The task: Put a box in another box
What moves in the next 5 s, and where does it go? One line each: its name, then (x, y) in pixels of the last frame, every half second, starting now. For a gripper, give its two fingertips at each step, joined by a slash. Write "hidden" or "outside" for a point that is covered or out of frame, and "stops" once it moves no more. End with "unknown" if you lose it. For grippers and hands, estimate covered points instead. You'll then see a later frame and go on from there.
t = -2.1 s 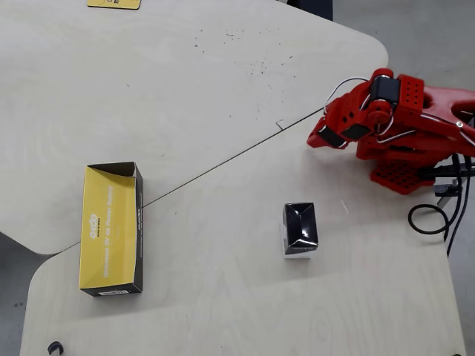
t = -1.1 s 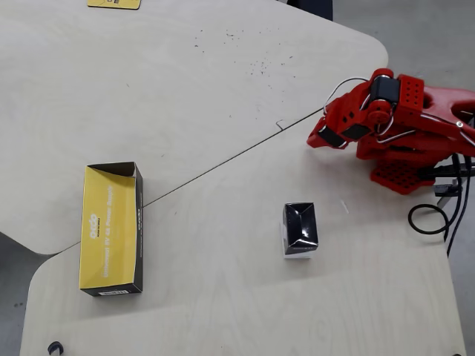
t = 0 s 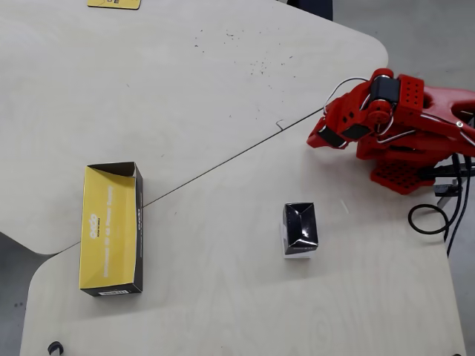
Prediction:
gripper: (310, 142)/(310, 142) (310, 142)/(310, 142) (310, 142)/(310, 142) (274, 118)/(262, 125) (248, 110)/(214, 119) (283, 149)/(245, 163) (288, 148)/(269, 181) (282, 178)/(295, 226) (268, 211)/(306, 250) (269, 227)/(312, 257) (274, 218)/(317, 247)

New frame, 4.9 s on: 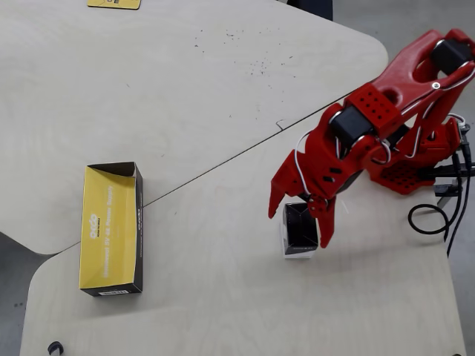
small black and white box: (300, 230) (300, 230) (300, 230) (297, 231) (290, 229) (284, 231) (246, 231) (202, 234) (151, 242) (129, 227) (124, 223)
gripper: (271, 219)/(315, 249) (275, 220)/(318, 248) (275, 223)/(317, 251) (273, 230)/(307, 253) (271, 229)/(297, 247) (268, 230)/(286, 246) (230, 219)/(235, 241) (190, 218)/(177, 233) (146, 233)/(127, 241) (128, 213)/(107, 218) (126, 214)/(106, 219)

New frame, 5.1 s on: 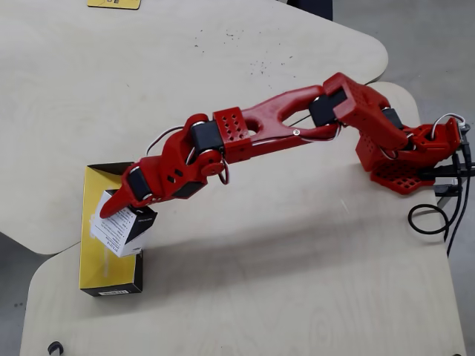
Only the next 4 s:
small black and white box: (123, 223) (121, 234) (119, 243) stops
gripper: (124, 212)/(104, 217) (120, 207)/(94, 212) (128, 204)/(95, 216) (209, 171)/(188, 197) (283, 132)/(268, 148) (310, 144)/(305, 153) (312, 157)/(312, 158) stops

